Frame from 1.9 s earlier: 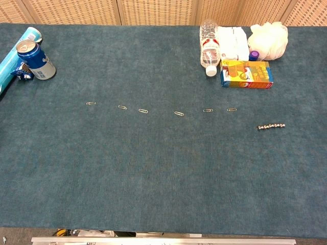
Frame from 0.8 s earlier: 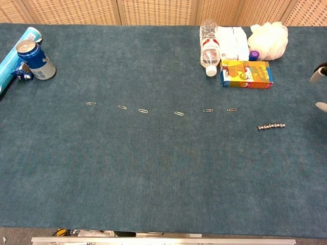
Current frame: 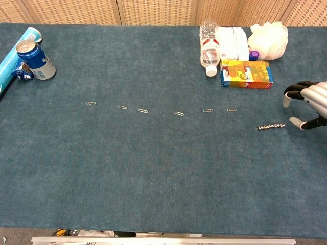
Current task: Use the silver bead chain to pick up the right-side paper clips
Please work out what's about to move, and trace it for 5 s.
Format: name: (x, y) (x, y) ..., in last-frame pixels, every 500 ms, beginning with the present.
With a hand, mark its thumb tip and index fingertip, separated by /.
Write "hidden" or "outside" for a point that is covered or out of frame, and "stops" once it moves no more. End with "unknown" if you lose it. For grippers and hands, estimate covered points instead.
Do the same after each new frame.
five-fingered robot hand: (291, 119)/(285, 106) (289, 129)/(283, 110) (284, 129)/(282, 115) (281, 129)/(281, 118) (278, 130)/(279, 120) (278, 130)/(278, 121) (277, 129)/(277, 121) (278, 129)/(280, 122) (278, 129)/(281, 122) (279, 129)/(283, 123) (281, 125)/(284, 119)

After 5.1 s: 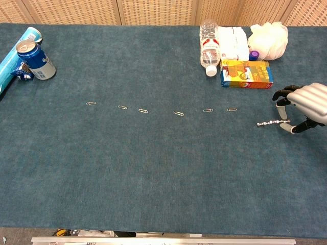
silver bead chain: (273, 122) (273, 117) (267, 108) (258, 100) (247, 98) (235, 97) (225, 100) (227, 100) (222, 96) (209, 96) (198, 99)
metal paper clip: (232, 110) (232, 110) (232, 110) (232, 110) (229, 109) (220, 106) (213, 108) (214, 108) (210, 105) (197, 106) (187, 109)
metal paper clip: (208, 110) (208, 110) (208, 110) (208, 110) (208, 110) (208, 110) (208, 109) (211, 108) (208, 105) (195, 107) (185, 109)
five-fingered robot hand: (281, 125)/(285, 118) (280, 118)/(284, 112) (273, 108)/(277, 102) (262, 99)/(266, 93) (251, 97)/(254, 91) (239, 95)/(242, 89) (229, 98)/(231, 92) (230, 98)/(233, 92) (226, 94)/(228, 88) (212, 94)/(214, 88) (201, 97)/(203, 91)

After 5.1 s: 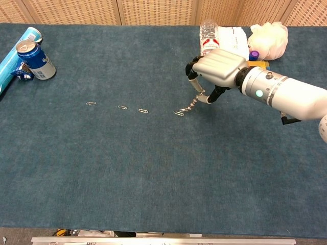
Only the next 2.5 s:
silver bead chain: (196, 100) (190, 102) (191, 103) (209, 103) (223, 109) (228, 112)
metal paper clip: (185, 109) (180, 112) (181, 112) (197, 112) (212, 116) (219, 117)
metal paper clip: (183, 110) (178, 112) (179, 112) (196, 112) (211, 116) (219, 117)
metal paper clip: (179, 113) (179, 113) (180, 110) (197, 110) (211, 114) (218, 115)
five-fingered robot hand: (199, 97)/(201, 92) (193, 100)/(195, 94) (193, 101)/(196, 94) (212, 101)/(214, 95) (230, 109)/(224, 93) (242, 114)/(222, 83)

